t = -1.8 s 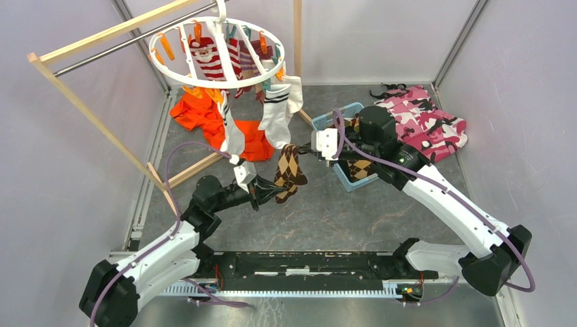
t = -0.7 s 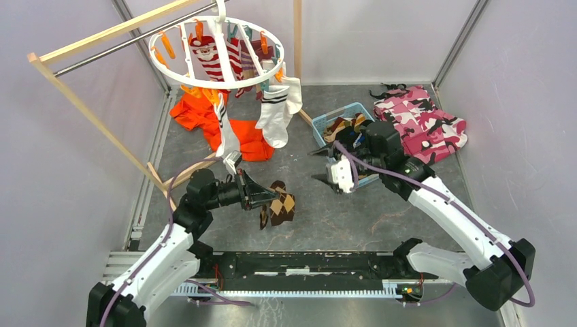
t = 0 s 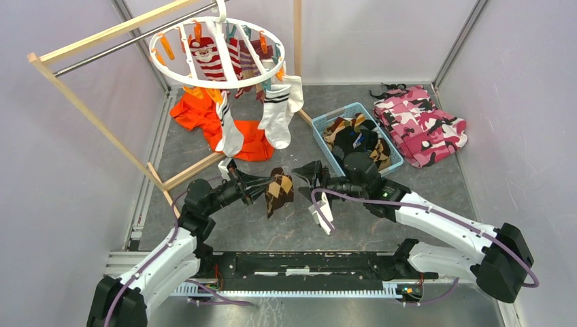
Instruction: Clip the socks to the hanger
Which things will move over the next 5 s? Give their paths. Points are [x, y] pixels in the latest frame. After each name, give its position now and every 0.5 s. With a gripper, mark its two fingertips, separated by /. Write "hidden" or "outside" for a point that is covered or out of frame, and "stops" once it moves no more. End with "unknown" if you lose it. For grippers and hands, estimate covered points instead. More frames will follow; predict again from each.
brown argyle sock: [279, 191] [277, 192] [293, 187] [309, 182] [318, 174] [313, 174] [309, 175] [306, 183] [293, 181] [297, 183] [298, 183]
white sock with black stripes: [228, 126] [233, 125] [235, 127] [236, 129] [236, 130] [238, 127] [239, 126] stops
robot's left gripper: [275, 179]/[275, 179] [276, 176]/[276, 176] [275, 175]/[275, 175] [273, 183]/[265, 169] [261, 172]/[262, 170] [260, 160]/[272, 181] [283, 159]/[291, 181] [293, 170]/[293, 170] stops
robot's right gripper: [298, 190]/[291, 173] [286, 189]/[282, 172] [282, 191]/[281, 190] [289, 178]/[289, 178] [312, 158]/[312, 158] [309, 164]/[309, 164] [307, 160]/[307, 160] [307, 162]/[306, 157] [300, 175]/[295, 157] [302, 179]/[296, 153] [298, 173]/[295, 160]

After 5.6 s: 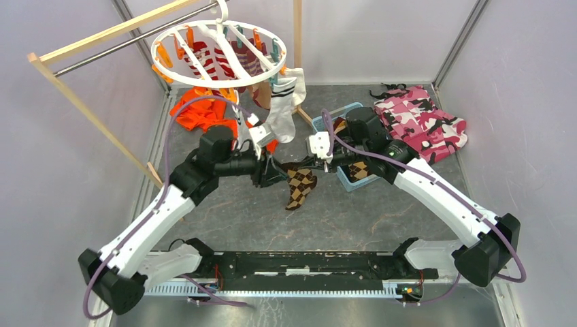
brown argyle sock: [300, 183] [300, 181] [300, 180] [300, 178] [297, 174] [294, 172] [296, 171] [315, 149] [325, 143] [318, 151] [297, 172]
white round clip hanger: [219, 54] [219, 54] [219, 54] [219, 54] [219, 54] [219, 54] [220, 54] [225, 53] [238, 50] [233, 52] [231, 53]
white sock with black stripes: [242, 125] [242, 128] [242, 128] [242, 128] [243, 128] [243, 128] [252, 121] [274, 107] [298, 104] [285, 106] [278, 110]
robot's left gripper: [285, 170]/[289, 177] [258, 155]/[273, 177] [232, 153]/[254, 172] [219, 159]/[244, 173] [228, 156]/[247, 169] [232, 150]/[246, 157] [263, 140]/[263, 140] [295, 119]/[295, 119] [321, 105]/[324, 107] [313, 105]/[327, 124] [280, 141]/[295, 165]
robot's right gripper: [298, 166]/[298, 166] [299, 163]/[299, 163] [299, 163]/[299, 163] [298, 161]/[298, 161] [296, 155]/[296, 155] [295, 155]/[295, 155] [297, 153]/[297, 153] [317, 134]/[317, 134] [331, 123]/[331, 123] [325, 130]/[325, 130] [300, 156]/[300, 156]

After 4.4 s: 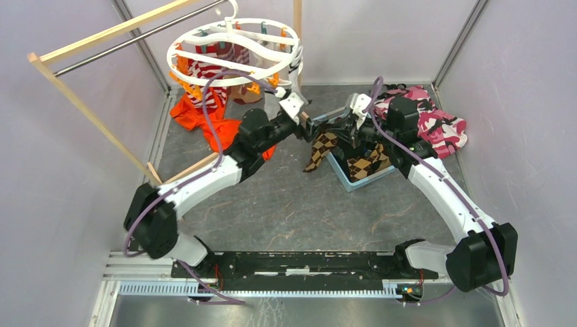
brown argyle sock: [322, 147] [301, 168] [281, 170] [262, 158] [248, 164] [252, 150] [254, 143] [254, 141] [254, 139] [260, 139] [276, 137]
white sock with black stripes: [287, 106] [280, 109] [267, 113] [257, 118] [253, 120] [246, 121] [244, 121] [244, 120] [245, 119] [251, 118] [264, 115]
robot's left gripper: [314, 102]/[329, 119] [288, 137]/[301, 161] [249, 141]/[270, 161] [196, 142]/[225, 153] [224, 118]/[251, 123] [197, 110]/[220, 106] [203, 103]/[221, 97] [210, 102]/[224, 96] [209, 97]/[226, 89] [214, 121]/[234, 121] [255, 161]/[272, 177]
robot's right gripper: [327, 128]/[327, 128] [305, 152]/[305, 152] [276, 142]/[276, 142] [258, 145]/[258, 145] [250, 126]/[250, 126] [256, 120]/[256, 120] [256, 119]/[256, 119] [256, 117]/[256, 117] [256, 117]/[256, 117] [258, 116]/[258, 116] [279, 116]/[279, 116]

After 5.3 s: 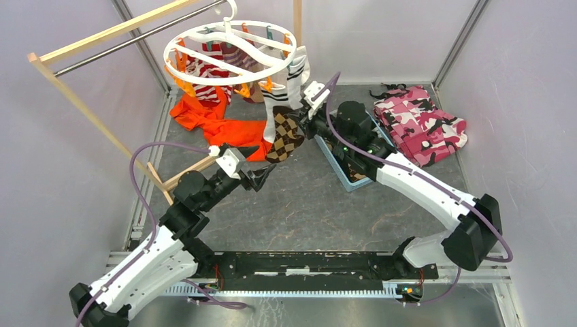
brown argyle sock: [285, 135] [282, 144] [280, 154] [277, 163] [266, 156] [265, 162] [265, 157] [267, 156] [270, 155] [265, 152] [260, 150]
white sock with black stripes: [273, 113] [271, 113] [268, 114] [266, 114] [262, 116] [249, 117] [243, 121] [239, 119] stops
robot's left gripper: [260, 146]/[275, 162] [273, 142]/[280, 155] [279, 143]/[280, 145] [273, 137]/[275, 140] [265, 138]/[265, 138] [263, 141]/[263, 141] [263, 140]/[263, 140] [265, 154]/[265, 154] [266, 139]/[266, 139] [265, 135]/[265, 135] [251, 119]/[255, 134]
robot's right gripper: [290, 112]/[290, 112] [295, 131]/[295, 131] [284, 137]/[284, 137] [279, 134]/[279, 134] [276, 136]/[277, 123] [256, 130]/[256, 118] [230, 113]/[231, 109] [266, 126]/[267, 104] [280, 148]/[276, 123] [269, 132]/[269, 132] [264, 117]/[264, 117]

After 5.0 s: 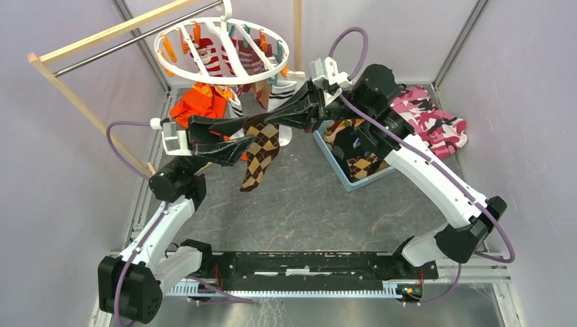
brown argyle sock: [260, 150] [257, 147] [252, 155] [245, 179] [236, 187] [232, 186] [231, 183] [234, 175] [237, 168] [238, 166] [240, 163]
white round clip hanger: [222, 52] [224, 52] [221, 52] [223, 52] [222, 52] [223, 52] [223, 52] [226, 52] [230, 52] [235, 52] [237, 52]
white sock with black stripes: [236, 117] [238, 119] [236, 119] [239, 121] [237, 122] [238, 124] [240, 125] [252, 122] [264, 116] [271, 108] [277, 107]
robot's left gripper: [250, 118]/[254, 134] [252, 118]/[253, 126] [251, 136]/[251, 136] [247, 167]/[247, 167] [236, 171]/[236, 171] [233, 170]/[233, 170] [231, 166]/[231, 166] [234, 160]/[234, 160] [238, 154]/[238, 154] [239, 151]/[239, 151] [240, 149]/[240, 149]
robot's right gripper: [264, 116]/[264, 116] [261, 114]/[261, 114] [267, 120]/[267, 98] [255, 120]/[257, 105] [216, 123]/[217, 118] [200, 116]/[206, 106] [207, 108]/[217, 96] [217, 101]/[231, 85] [224, 89]/[241, 72] [229, 83]/[245, 67] [237, 79]/[249, 66]

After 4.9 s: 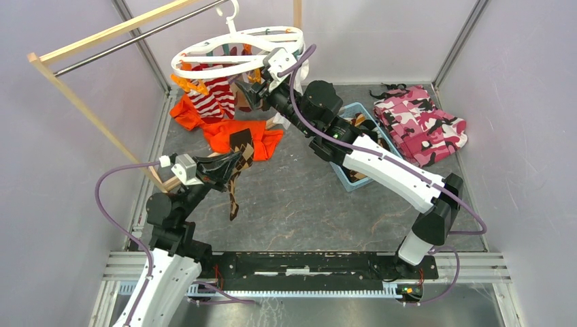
brown argyle sock: [240, 163] [241, 162] [242, 160] [244, 158] [249, 153] [252, 148] [253, 147] [254, 147] [255, 142] stops
white sock with black stripes: [277, 107] [278, 107] [278, 106] [279, 106] [284, 107] [289, 109] stops
robot's left gripper: [240, 150]/[240, 150] [242, 148]/[242, 148] [242, 147]/[242, 147] [244, 146]/[244, 146] [252, 136]/[252, 136] [253, 134]/[253, 134] [253, 134]/[253, 134] [253, 133]/[253, 133] [255, 128]/[255, 128] stops
robot's right gripper: [236, 80]/[250, 66] [238, 78]/[251, 66] [239, 77]/[253, 64] [249, 69]/[251, 68] [248, 73]/[252, 70] [246, 76]/[256, 69] [249, 74]/[262, 65] [257, 66]/[262, 62] [258, 63]/[260, 62] [255, 70]/[264, 63] [255, 72]/[264, 62]

